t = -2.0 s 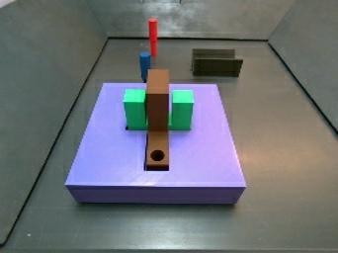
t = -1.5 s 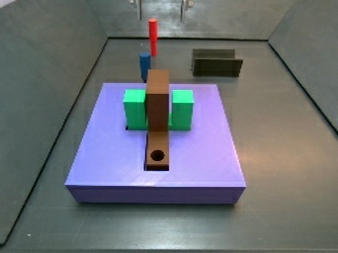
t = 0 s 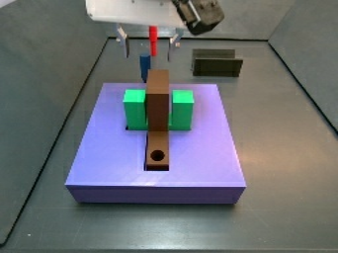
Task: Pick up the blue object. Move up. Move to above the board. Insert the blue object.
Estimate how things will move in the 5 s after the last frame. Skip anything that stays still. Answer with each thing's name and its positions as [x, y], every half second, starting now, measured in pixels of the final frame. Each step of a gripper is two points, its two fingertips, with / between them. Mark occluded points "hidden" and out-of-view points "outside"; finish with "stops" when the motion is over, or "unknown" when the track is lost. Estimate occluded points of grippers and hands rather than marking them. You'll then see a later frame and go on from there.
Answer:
blue peg: [145, 68] [145, 68] [146, 68] [146, 68] [146, 67] [146, 67] [147, 67] [146, 54] [142, 15] hidden hidden
gripper: [168, 60]/[128, 56] [166, 69]/[127, 65] [166, 69]/[128, 65] [166, 70]/[128, 66] [154, 68]/[136, 66] [155, 66]/[138, 64] [155, 67]/[138, 65] [155, 55]/[138, 53] [152, 1]/outside outside outside

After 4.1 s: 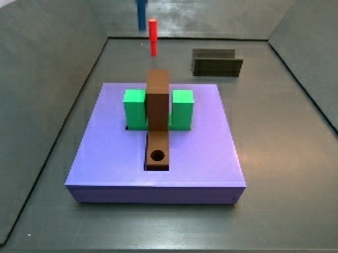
blue peg: [141, 6] hidden hidden hidden [167, 31] [166, 82] [160, 112] [159, 124] [159, 125] [157, 126] [159, 131]
gripper: outside outside outside outside [189, 9]/[150, 7] [184, 79]/[148, 76] [176, 105]/[143, 103] [175, 119]/[142, 117] [174, 119]/[142, 117] [173, 118]/[141, 116] [171, 125]/[141, 122]

